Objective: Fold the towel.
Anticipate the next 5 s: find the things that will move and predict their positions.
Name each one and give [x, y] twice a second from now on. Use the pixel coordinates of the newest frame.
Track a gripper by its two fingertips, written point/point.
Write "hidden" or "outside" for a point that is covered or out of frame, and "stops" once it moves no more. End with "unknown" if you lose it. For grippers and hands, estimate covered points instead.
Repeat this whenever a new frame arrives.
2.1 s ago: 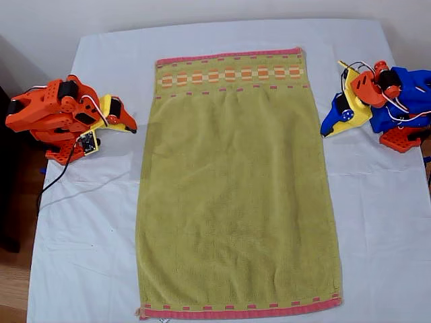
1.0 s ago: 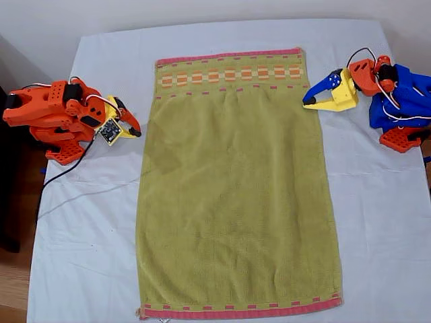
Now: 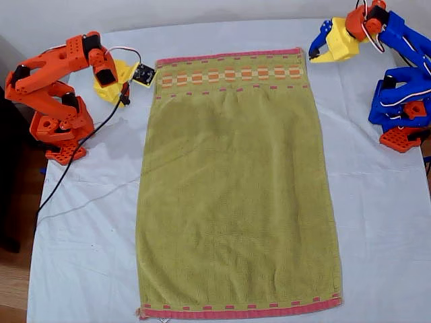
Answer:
left gripper: [126, 105]/[129, 102] [132, 96]/[134, 90] [138, 87]/[139, 78] [145, 78]/[145, 67] [152, 73]/[151, 60] [160, 68]/[158, 54] [170, 63]/[166, 49] [177, 61]/[171, 46] [174, 51]/[166, 38] [170, 42]/[160, 31] [170, 57]/[162, 44]
right gripper: [310, 61]/[310, 56] [299, 61]/[298, 50] [288, 61]/[286, 44] [277, 61]/[274, 38] [274, 69]/[269, 46] [271, 78]/[264, 54] [266, 84]/[258, 60] [262, 87]/[253, 63] [260, 91]/[251, 67] [257, 94]/[247, 71] [257, 97]/[246, 75]

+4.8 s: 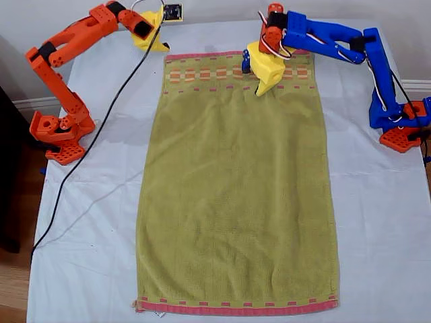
left gripper: [168, 50]/[159, 37] [173, 69]/[167, 54] [177, 73]/[173, 57] [178, 73]/[174, 57] [180, 71]/[176, 57] [181, 70]/[179, 58] [182, 68]/[183, 60] stops
right gripper: [257, 96]/[246, 73] [258, 100]/[247, 78] [258, 102]/[246, 80] [259, 104]/[247, 83] [258, 110]/[245, 88] [255, 115]/[241, 94] [252, 121]/[238, 100] [251, 120]/[238, 100] [267, 81]/[258, 61] [286, 48]/[284, 28] [297, 55]/[294, 36]

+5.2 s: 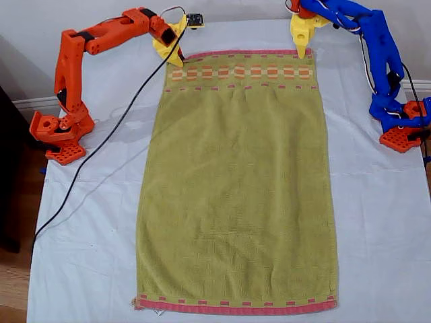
green towel with pink trim: [238, 184] [238, 184] [238, 184] [238, 184] [238, 184] [237, 184] [236, 185] [236, 188] [236, 202] [236, 214] [236, 222]
left gripper: [182, 67]/[184, 62] [182, 67]/[184, 62] [182, 67]/[184, 62] [182, 67]/[184, 62] [182, 67]/[184, 62] [178, 66]/[180, 61] [169, 64]/[172, 59] [160, 71]/[164, 66] [152, 112]/[156, 107] [145, 152]/[148, 147] [137, 191]/[142, 187]
right gripper: [301, 59]/[298, 39] [304, 66]/[302, 46] [298, 62]/[297, 43] [296, 60]/[295, 45] [291, 60]/[290, 51] [287, 60]/[286, 54] [296, 61]/[295, 54] [305, 68]/[304, 61] [309, 100]/[308, 93] [312, 133]/[311, 126] [310, 171]/[308, 164]

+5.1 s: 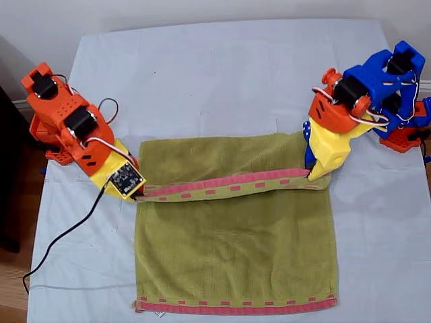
green towel with pink trim: [236, 224] [237, 228] [237, 233] [237, 234] [236, 236] [236, 239] stops
left gripper: [135, 199]/[141, 195] [150, 241]/[154, 236] [143, 262]/[150, 258] [148, 276]/[154, 272] [152, 288]/[159, 285] [144, 300]/[163, 293] [127, 311]/[168, 298] [143, 285]/[169, 276] [158, 259]/[170, 254] [155, 226]/[157, 220] [132, 195]/[131, 182]
right gripper: [309, 179]/[308, 172] [310, 213]/[309, 206] [316, 242]/[315, 236] [316, 259]/[315, 253] [316, 275]/[316, 268] [323, 283]/[319, 269] [334, 286]/[325, 260] [330, 242]/[323, 221] [327, 197]/[322, 183] [323, 167]/[319, 152] [322, 160]/[316, 140]

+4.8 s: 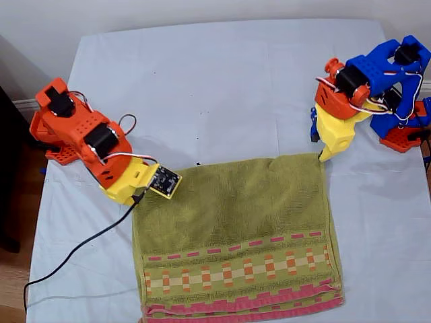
left gripper: [138, 201]/[137, 188] [123, 186]/[121, 172] [135, 192]/[131, 176] [146, 195]/[139, 178] [154, 195]/[147, 179] [152, 194]/[148, 182] [152, 193]/[150, 186] stops
right gripper: [321, 160]/[315, 141] [325, 159]/[319, 139] [323, 162]/[317, 142] [321, 166]/[315, 145] [319, 167]/[314, 147] [317, 168]/[312, 147] [317, 164]/[311, 145] [317, 167]/[313, 147] [318, 170]/[314, 149] [315, 174]/[312, 150] [309, 177]/[307, 154]

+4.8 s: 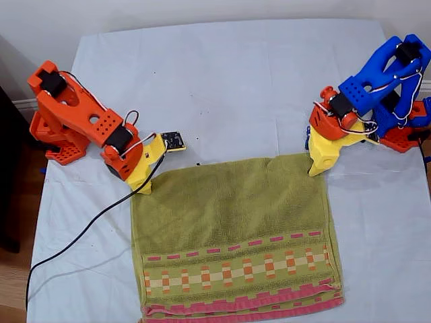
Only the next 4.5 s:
green towel with pink trim: [235, 240] [234, 240] [232, 235] [229, 229] [230, 203] [230, 183] [228, 179] [228, 193] [231, 205] [233, 216]
left gripper: [150, 193]/[150, 187] [150, 193]/[149, 187] [146, 186]/[146, 180] [142, 177]/[142, 171] [140, 154]/[141, 148] [138, 136]/[139, 131] [131, 136]/[133, 129] [124, 164]/[126, 151] [126, 189]/[132, 179] [128, 213]/[139, 207]
right gripper: [310, 176]/[308, 151] [306, 180]/[305, 159] [305, 175]/[304, 161] [305, 169]/[303, 161] [306, 139]/[304, 133] [303, 116]/[302, 108] [301, 122]/[300, 107] [311, 145]/[308, 129] [312, 178]/[309, 163] [313, 210]/[310, 197]

